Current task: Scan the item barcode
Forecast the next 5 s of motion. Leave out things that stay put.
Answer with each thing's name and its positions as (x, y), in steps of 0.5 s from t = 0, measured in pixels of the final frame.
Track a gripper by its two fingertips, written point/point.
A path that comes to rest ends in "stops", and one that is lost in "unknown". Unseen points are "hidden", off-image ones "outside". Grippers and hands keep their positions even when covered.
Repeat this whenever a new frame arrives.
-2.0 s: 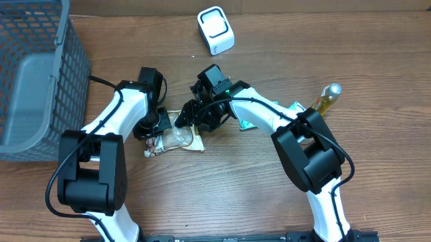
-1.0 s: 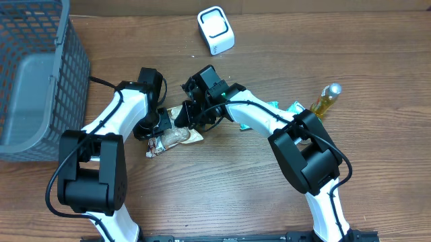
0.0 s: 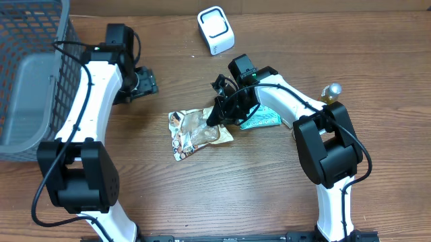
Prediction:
tan and clear snack pouch: (197, 131) (196, 132) (197, 132) (198, 134) (198, 133) (199, 116) (204, 59) (214, 8) (225, 6) (224, 8) (223, 8)
robot's right gripper: (209, 124)/(209, 124) (209, 124)/(209, 124) (209, 125)/(209, 125) (210, 126)/(210, 126) (211, 126)/(211, 126) (211, 104)/(211, 104) (226, 55)/(226, 55) (233, 7)/(233, 7) (226, 10)/(226, 10) (225, 11)/(225, 11) (224, 8)/(224, 8)

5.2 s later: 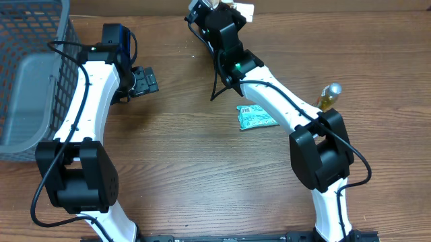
tan and clear snack pouch: (222, 8) (220, 18) (215, 21) (206, 41) (202, 82) (211, 110) (220, 139) (222, 145) stops
robot's left gripper: (120, 99)/(151, 88) (120, 99)/(151, 88) (120, 99)/(151, 88) (120, 99)/(151, 88) (120, 99)/(151, 88) (120, 99)/(152, 88) (120, 99)/(152, 88) (120, 99)/(152, 88) (120, 99)/(152, 88) (118, 95)/(150, 84) (92, 79)/(131, 65)
robot's right gripper: (222, 8)/(222, 8) (221, 24)/(221, 24) (214, 25)/(214, 25) (214, 37)/(214, 37) (221, 109)/(221, 109) (232, 129)/(234, 128) (223, 121)/(252, 113) (216, 102)/(246, 96) stops

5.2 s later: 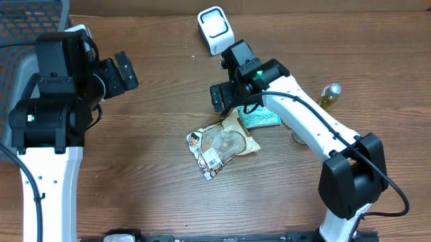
robot's left gripper: (88, 79)/(128, 65) (94, 96)/(133, 82) (123, 123)/(154, 113) (134, 142)/(161, 133) (135, 146)/(162, 137) (137, 158)/(164, 150) (136, 160)/(163, 152) (134, 159)/(161, 152) (129, 150)/(158, 145) (122, 142)/(155, 141) (120, 140)/(155, 142)

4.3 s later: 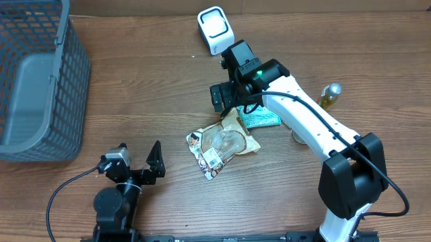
robot's right gripper: (215, 102)/(246, 95) (215, 102)/(246, 95) (215, 102)/(246, 95) (215, 102)/(246, 95) (215, 102)/(246, 95) (215, 102)/(246, 95) (215, 102)/(246, 95) (215, 102)/(246, 95) (215, 102)/(246, 95) (215, 100)/(246, 94) (217, 88)/(250, 81)

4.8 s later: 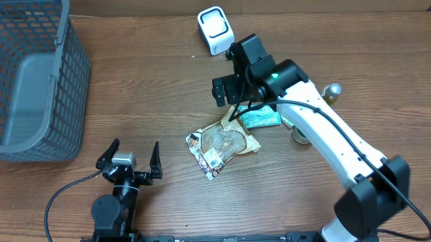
robot's right gripper: (216, 93)/(248, 86) (222, 82)/(257, 74) (254, 65)/(293, 61) (298, 76)/(341, 76) (316, 119)/(356, 120) (318, 150)/(355, 152) (318, 157)/(355, 159) (317, 147)/(354, 144) (320, 137)/(364, 124) (292, 141)/(330, 126) (287, 146)/(322, 131)

